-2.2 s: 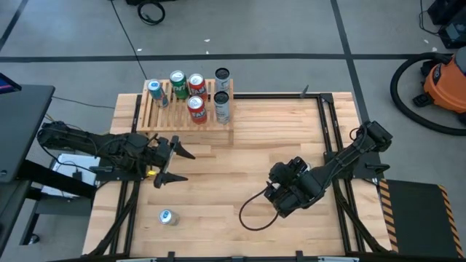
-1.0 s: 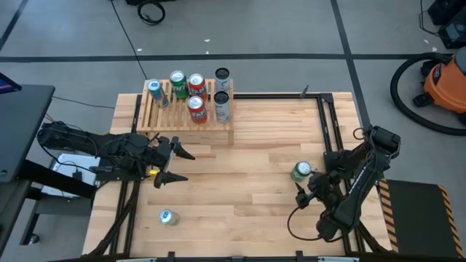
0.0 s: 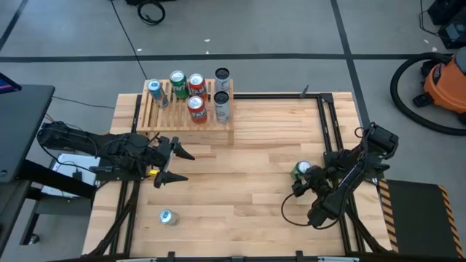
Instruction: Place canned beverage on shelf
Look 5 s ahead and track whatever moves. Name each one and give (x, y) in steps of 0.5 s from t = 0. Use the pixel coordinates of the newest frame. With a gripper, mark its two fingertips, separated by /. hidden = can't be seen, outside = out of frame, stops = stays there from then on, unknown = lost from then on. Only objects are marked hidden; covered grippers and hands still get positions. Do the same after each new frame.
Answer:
green soda can: (301, 171) (300, 169) (299, 168) (285, 172) (261, 169) (237, 166) (228, 164) (223, 164) (220, 163) (219, 163) (214, 162)
robot's left gripper: (195, 159)/(188, 179) (195, 159)/(188, 179) (195, 157)/(190, 176) (196, 147)/(193, 166) (195, 149)/(193, 168) (194, 150)/(192, 169) (203, 151)/(202, 170) (215, 158)/(212, 176) (222, 159)/(219, 178) stops
robot's right gripper: (296, 174)/(313, 167) (297, 172)/(311, 165) (297, 171)/(309, 165) (283, 175)/(295, 167) (255, 176)/(264, 165) (234, 172)/(243, 160) (222, 167)/(230, 154) (220, 168)/(227, 155) (219, 167)/(226, 154) (218, 169)/(224, 155) (217, 170)/(224, 154)

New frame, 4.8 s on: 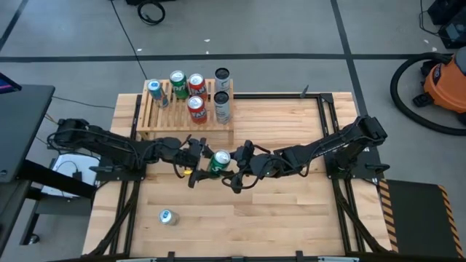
green soda can: (218, 163) (208, 161) (192, 145) (181, 125) (176, 115) (170, 108) (174, 107) (178, 111) (175, 111) (175, 109) (175, 107)
robot's left gripper: (223, 161)/(220, 176) (216, 160)/(212, 175) (196, 140)/(195, 156) (183, 121)/(188, 136) (172, 109)/(181, 121) (169, 103)/(178, 114) (175, 102)/(182, 114) stops
robot's right gripper: (218, 169)/(224, 155) (218, 172)/(225, 155) (232, 181)/(236, 160) (240, 186)/(243, 163) (242, 189)/(245, 167) (242, 189)/(245, 167) (242, 190)/(246, 168) (245, 195)/(247, 172) stops

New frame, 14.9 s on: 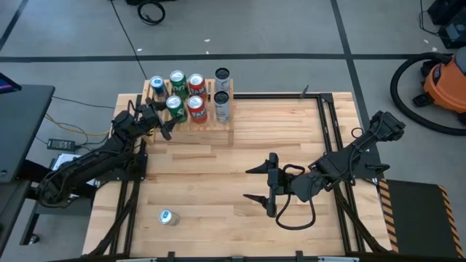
robot's left gripper: (175, 102)/(182, 114) (175, 103)/(180, 116) (175, 104)/(178, 119) (178, 104)/(180, 119) (178, 101)/(181, 116) (178, 101)/(181, 118) (177, 101)/(180, 119) (170, 98)/(175, 115) (169, 98)/(173, 115) (167, 102)/(170, 120) (162, 102)/(167, 119)

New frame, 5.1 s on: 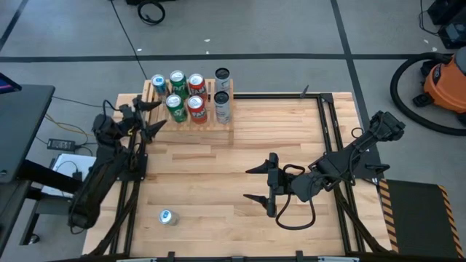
robot's left gripper: (161, 103)/(166, 120) (160, 110)/(162, 128) (165, 116)/(164, 136) (170, 127)/(165, 147) (174, 137)/(166, 156) (177, 155)/(165, 174) (174, 174)/(158, 191) (170, 189)/(151, 203) (171, 194)/(152, 208) (172, 200)/(154, 215) (176, 202)/(159, 217)

